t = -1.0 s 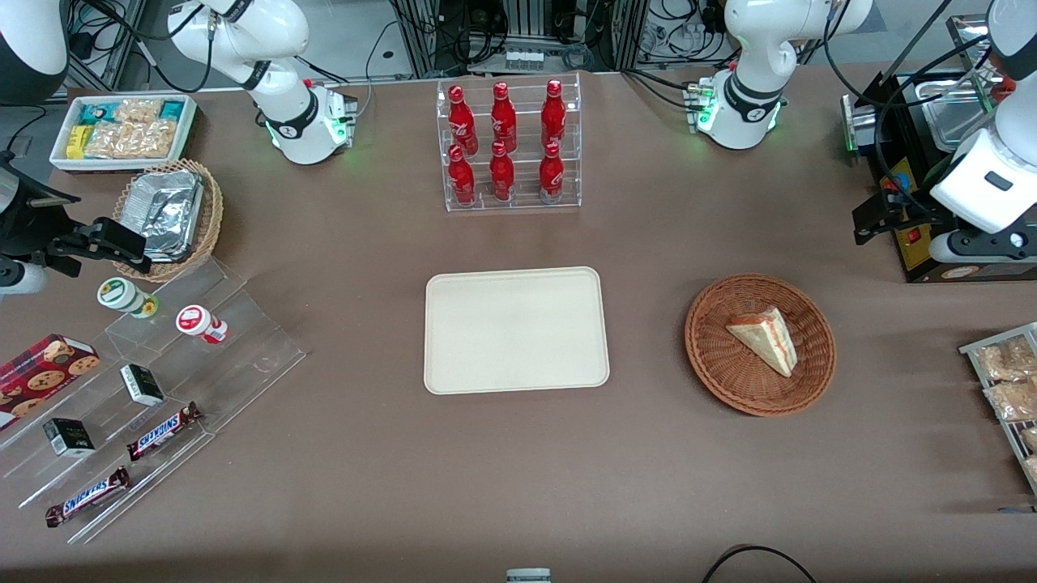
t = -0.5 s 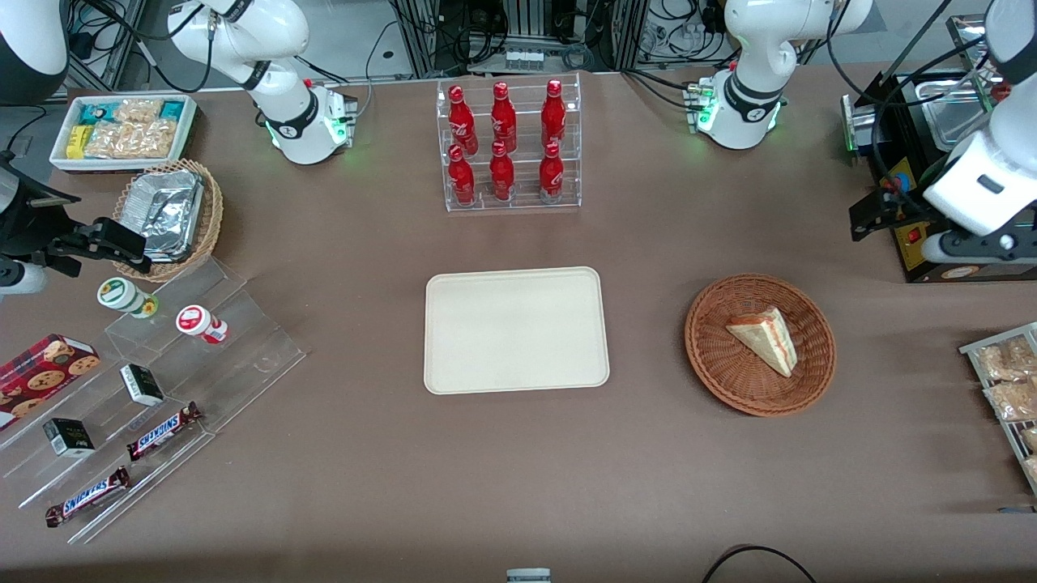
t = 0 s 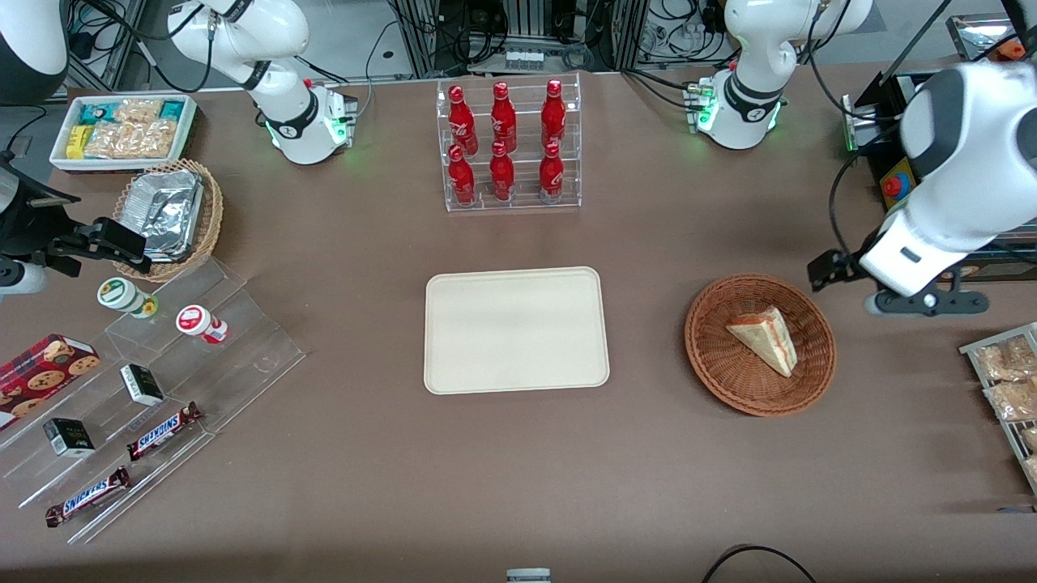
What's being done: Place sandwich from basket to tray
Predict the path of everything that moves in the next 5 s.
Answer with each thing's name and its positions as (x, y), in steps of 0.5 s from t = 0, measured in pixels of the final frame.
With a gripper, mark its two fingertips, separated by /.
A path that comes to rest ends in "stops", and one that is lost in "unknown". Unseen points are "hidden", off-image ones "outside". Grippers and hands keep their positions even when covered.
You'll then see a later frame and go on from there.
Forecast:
triangular sandwich: (766, 338) (766, 338) (766, 338) (766, 338) (768, 340) (772, 342) (761, 341) (697, 337) (618, 334) (539, 331) (520, 329)
gripper: (818, 284)/(877, 284) (785, 322)/(827, 304) (773, 330)/(806, 305) (761, 337)/(791, 311) (753, 338)/(777, 318) (763, 336)/(774, 328) (764, 330)/(772, 324) (681, 317)/(690, 314) (584, 313)/(593, 311) (531, 308)/(540, 308) (518, 309)/(526, 309)

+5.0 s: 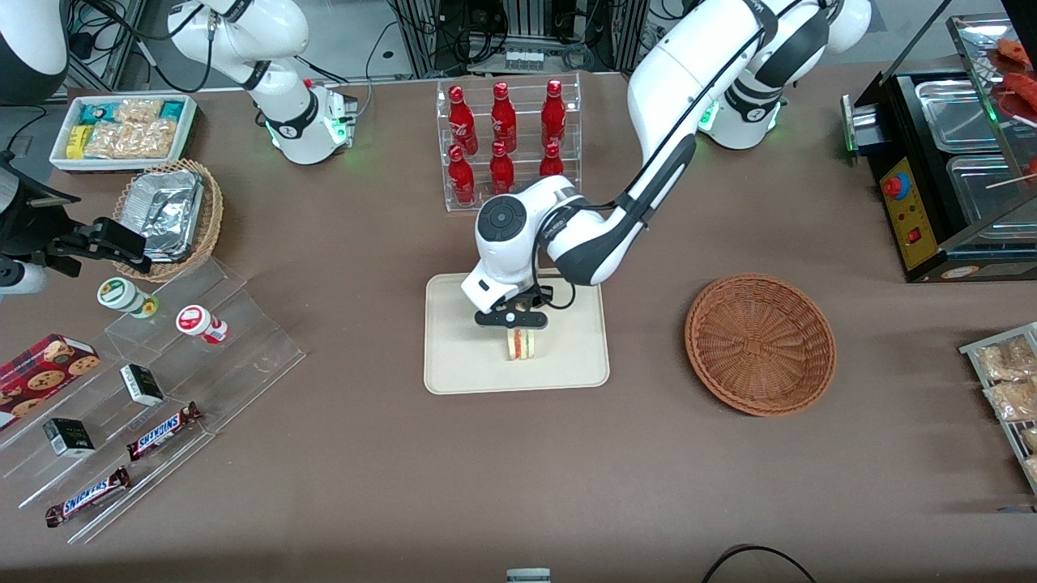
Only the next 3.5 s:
gripper: (517, 309)/(526, 309) (515, 313)/(527, 313) (499, 311)/(542, 312) (552, 313)/(604, 305) (658, 312)/(717, 301) (747, 280)/(811, 273) (815, 250)/(880, 249) (842, 253)/(910, 252)

